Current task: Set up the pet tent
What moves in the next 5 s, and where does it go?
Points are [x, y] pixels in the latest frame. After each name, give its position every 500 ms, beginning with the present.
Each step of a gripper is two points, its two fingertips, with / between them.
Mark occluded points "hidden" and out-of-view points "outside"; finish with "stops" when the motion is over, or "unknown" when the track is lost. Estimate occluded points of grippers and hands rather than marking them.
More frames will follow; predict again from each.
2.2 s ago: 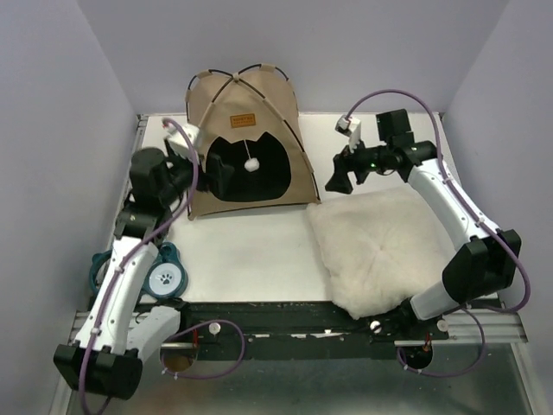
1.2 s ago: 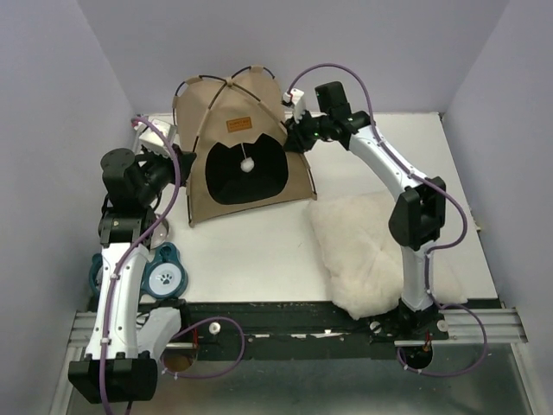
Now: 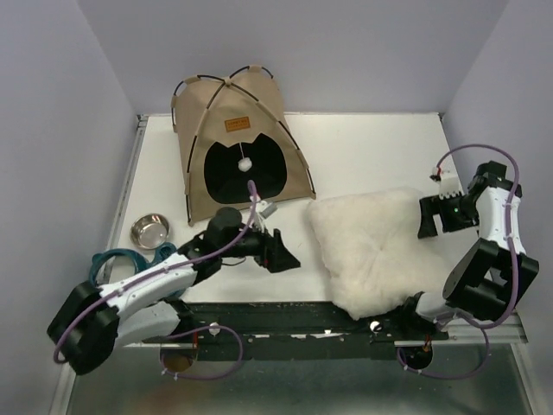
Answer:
tan pet tent: [239, 147] [239, 147] [239, 147] [239, 147] [238, 147] [233, 144] [240, 145] [251, 146] stops
white fluffy cushion: [382, 251] [385, 251] [357, 239] [329, 227] [259, 217] [252, 201] [253, 190] [262, 194] [267, 197] [268, 195] [269, 193]
robot's left gripper: [287, 250]/[300, 261] [335, 260]/[347, 266] [351, 247]/[351, 247] [299, 223]/[299, 223] [237, 207]/[237, 207] [228, 206]/[228, 206] [223, 166]/[225, 166] [213, 163]/[237, 172] [218, 202]/[238, 220] [213, 221]/[232, 237] [222, 242]/[232, 268]
robot's right gripper: [420, 236]/[443, 230] [423, 249]/[441, 247] [404, 230]/[406, 229] [358, 231]/[358, 231] [284, 219]/[284, 219] [248, 191]/[253, 187] [251, 187]/[268, 167] [273, 183]/[287, 162] [292, 186]/[309, 165] [319, 235]/[333, 215] [312, 226]/[325, 209]

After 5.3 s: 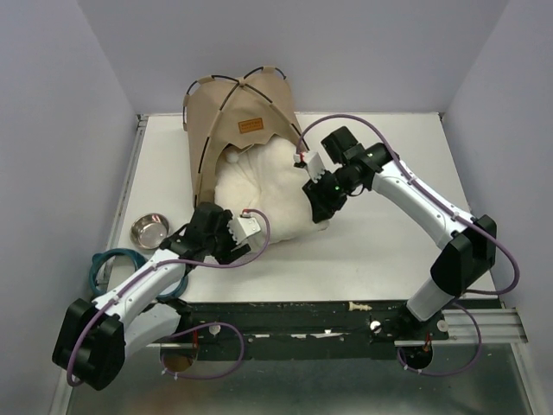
white fluffy cushion: [270, 191] [261, 181] [252, 171] stops
steel pet bowl: [150, 230] [150, 230] [150, 230] [150, 230] [150, 230] [150, 230] [150, 230] [150, 230] [148, 228] [143, 206] [128, 244]
robot's left gripper: [227, 232]/[237, 253] [237, 204]/[237, 204] [239, 176]/[239, 176] [218, 164]/[234, 183] [229, 177]/[248, 200] [170, 168]/[201, 176] [141, 191]/[171, 192] [127, 218]/[152, 225] [128, 222]/[144, 232] [135, 201]/[135, 201] [121, 225]/[121, 225]
robot's right gripper: [314, 221]/[320, 213] [303, 195]/[303, 195] [284, 166]/[284, 166] [273, 177]/[288, 159] [277, 192]/[284, 177] [276, 197]/[283, 186] [281, 195]/[295, 172] [297, 215]/[307, 188] [300, 218]/[309, 191] [300, 220]/[308, 193] [299, 223]/[307, 197]

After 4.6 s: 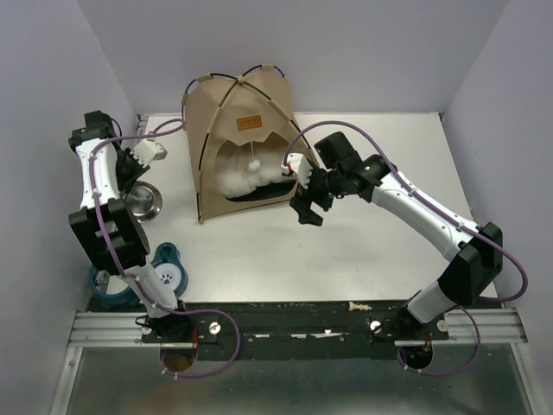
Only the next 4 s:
steel pet bowl: [143, 201] [124, 255] [109, 275] hidden hidden hidden hidden hidden [115, 266]
robot's left gripper: [130, 191]/[130, 191] [118, 238]/[118, 238] [117, 266]/[117, 266] [113, 259]/[113, 259] [110, 251]/[110, 255] [109, 220]/[107, 248] [140, 142]/[152, 171] [211, 135]/[234, 154] [258, 179]/[270, 204]
robot's right gripper: [300, 221]/[308, 194] [299, 224]/[307, 198] [299, 225]/[306, 199] [300, 228]/[308, 202] [301, 229]/[308, 203] [300, 229]/[307, 203] [301, 185]/[314, 160] [347, 179]/[370, 160] [363, 194]/[388, 177]

